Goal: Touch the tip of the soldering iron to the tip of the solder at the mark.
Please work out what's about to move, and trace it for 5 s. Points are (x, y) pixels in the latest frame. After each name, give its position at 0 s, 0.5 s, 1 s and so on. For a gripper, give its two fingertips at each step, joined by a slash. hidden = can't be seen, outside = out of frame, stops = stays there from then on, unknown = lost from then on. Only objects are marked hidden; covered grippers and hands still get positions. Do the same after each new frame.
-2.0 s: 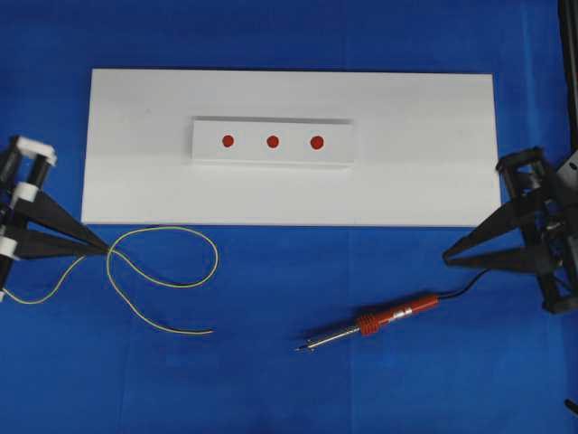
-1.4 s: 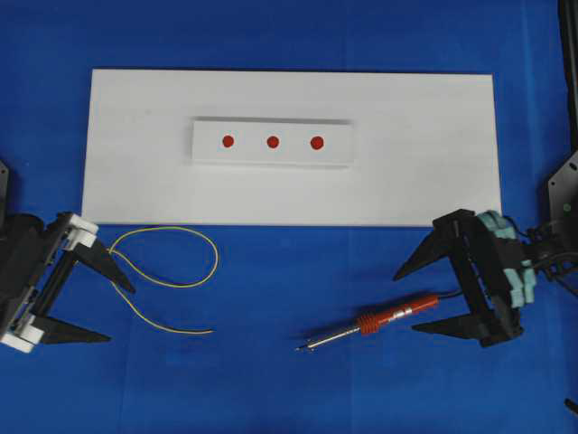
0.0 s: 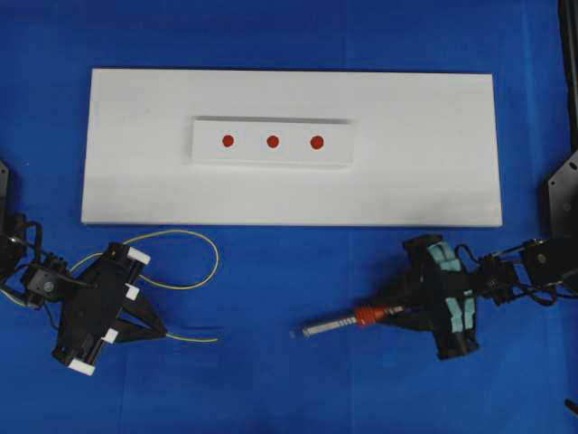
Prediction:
yellow solder wire: (126, 278) (125, 255) (123, 231) (122, 212) stops
red-handled soldering iron: (370, 316) (366, 249) (361, 183) (355, 131) (343, 132) (331, 134) (311, 134) (300, 137) stops
robot's left gripper: (161, 334)/(159, 339) (159, 298)/(157, 303) (172, 181)/(172, 187) (181, 147)/(182, 152) (184, 150)/(185, 155) (189, 158)/(190, 163) stops
robot's right gripper: (384, 321)/(382, 314) (401, 302)/(399, 294) (384, 171)/(385, 162) (370, 139)/(371, 131) (364, 141)/(365, 133) (343, 140)/(344, 133) (325, 139)/(326, 132) (316, 143)/(317, 135) stops

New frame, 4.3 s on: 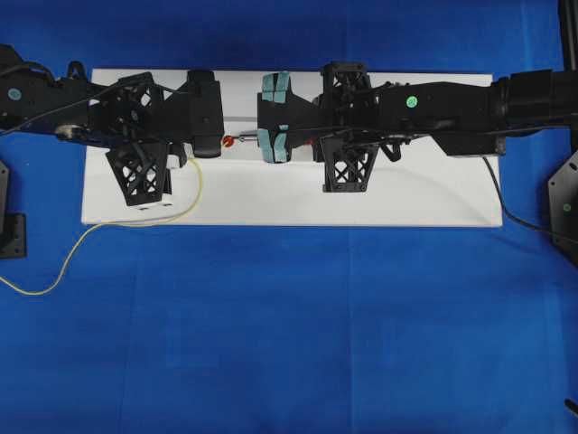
yellow solder wire: (124, 215) (124, 215) (124, 215) (123, 215) (121, 213) (119, 212) (124, 210) (137, 208) stops
red-handled soldering iron: (299, 138) (299, 140) (299, 140) (306, 138) (323, 133) (340, 129) (356, 127) (366, 129) (367, 129) (364, 131) (355, 136)
robot's left gripper: (189, 158)/(189, 163) (189, 158)/(189, 163) (188, 158)/(189, 163) (185, 151)/(185, 157) (156, 147)/(156, 153) (155, 147)/(155, 153) (190, 148)/(190, 153) (227, 150)/(227, 155) (236, 158)/(237, 163) stops
robot's right gripper: (315, 143)/(316, 136) (315, 145)/(316, 137) (315, 145)/(316, 137) (315, 145)/(316, 137) (315, 144)/(316, 137) (360, 135)/(361, 127) (368, 136)/(370, 128) (379, 137)/(381, 130) (379, 138)/(380, 130) (379, 138)/(380, 131) (367, 144)/(368, 136)

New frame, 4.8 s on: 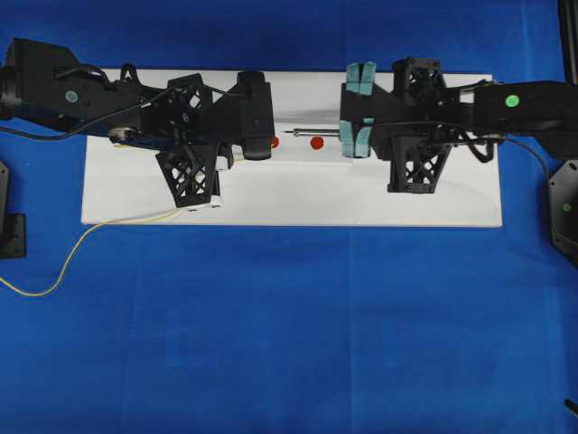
yellow solder wire: (141, 210) (141, 210) (141, 210) (141, 210) (141, 210) (141, 210) (141, 210) (134, 212) (129, 212) (135, 210) (149, 205)
red-handled soldering iron: (359, 134) (349, 140) (345, 143) (345, 143) (345, 143) (345, 143) (345, 143) (345, 143) (351, 135) (369, 130) (388, 130)
robot's left gripper: (237, 160)/(237, 165) (236, 160)/(236, 165) (236, 160)/(236, 165) (236, 160)/(236, 165) (236, 160)/(236, 165) (236, 160)/(236, 165) (236, 160)/(236, 165) (221, 157)/(221, 162) (205, 157)/(205, 163) (207, 156)/(208, 162) (272, 154)/(272, 160)
robot's right gripper: (373, 141)/(374, 134) (360, 149)/(361, 141) (360, 151)/(361, 144) (361, 151)/(362, 144) (361, 151)/(362, 144) (361, 151)/(362, 144) (361, 151)/(362, 144) (361, 151)/(362, 144) (358, 146)/(360, 139) (385, 138)/(386, 130) (402, 138)/(403, 131)

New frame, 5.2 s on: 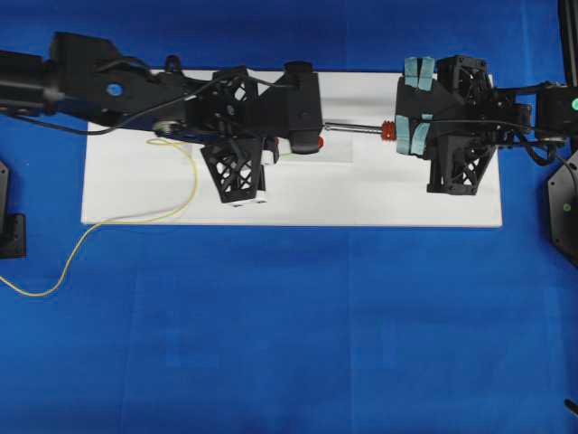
yellow solder wire: (155, 203) (158, 202) (157, 203) (157, 203) (157, 203) (157, 203) (157, 203) (157, 203) (157, 203) (155, 204) (141, 205)
red-handled soldering iron: (394, 131) (398, 132) (398, 132) (393, 140) (391, 143) stops
robot's left gripper: (284, 154)/(285, 159) (286, 153)/(286, 158) (285, 158)/(285, 163) (284, 158)/(285, 163) (284, 158)/(284, 163) (283, 158)/(284, 163) (283, 156)/(283, 161) (283, 156)/(283, 161) (283, 156)/(284, 161) (281, 155)/(281, 160) (230, 141)/(230, 147)
robot's right gripper: (407, 140)/(409, 132) (413, 141)/(415, 134) (413, 141)/(414, 133) (410, 150)/(412, 142) (406, 153)/(408, 145) stops

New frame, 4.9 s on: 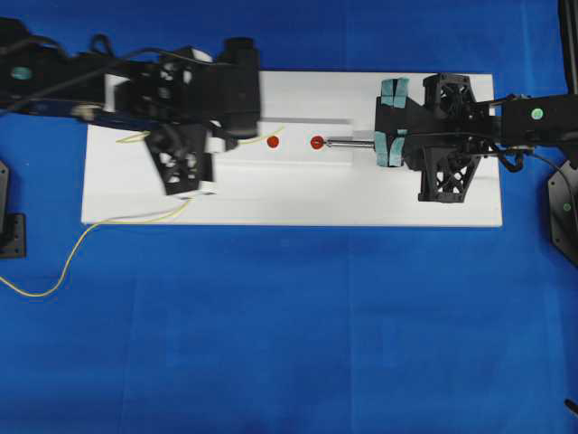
yellow solder wire: (143, 204) (132, 206) (125, 207) (124, 230) (123, 252) (123, 266) (123, 280) stops
red-handled soldering iron: (389, 146) (387, 137) (430, 122) (423, 196) (414, 263) (396, 297) (377, 332) (374, 338) stops
robot's left gripper: (241, 142)/(242, 148) (212, 138)/(213, 144) (192, 140)/(192, 146) (181, 168)/(182, 174) (169, 300)/(167, 306) (180, 351)/(178, 356) (187, 350)/(185, 355) (193, 326)/(178, 380) (176, 306)/(161, 364) (143, 199)/(125, 265) (88, 111)/(87, 176)
robot's right gripper: (405, 154)/(406, 146) (401, 145)/(402, 138) (438, 132)/(440, 125) (428, 158)/(430, 151) (424, 282)/(422, 273) (401, 330)/(399, 322) (388, 341)/(386, 334) (388, 354)/(383, 323) (397, 356)/(388, 297) (402, 247)/(403, 179) (436, 156)/(449, 89)

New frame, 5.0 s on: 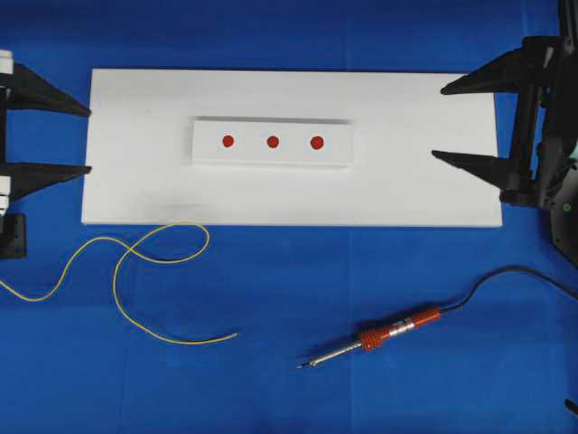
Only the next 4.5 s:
robot's left gripper: (88, 111)/(87, 177) (71, 123)/(71, 184) (72, 127)/(72, 185) stops
robot's right gripper: (436, 156)/(449, 89) (450, 163)/(459, 103) (453, 169)/(462, 111) stops

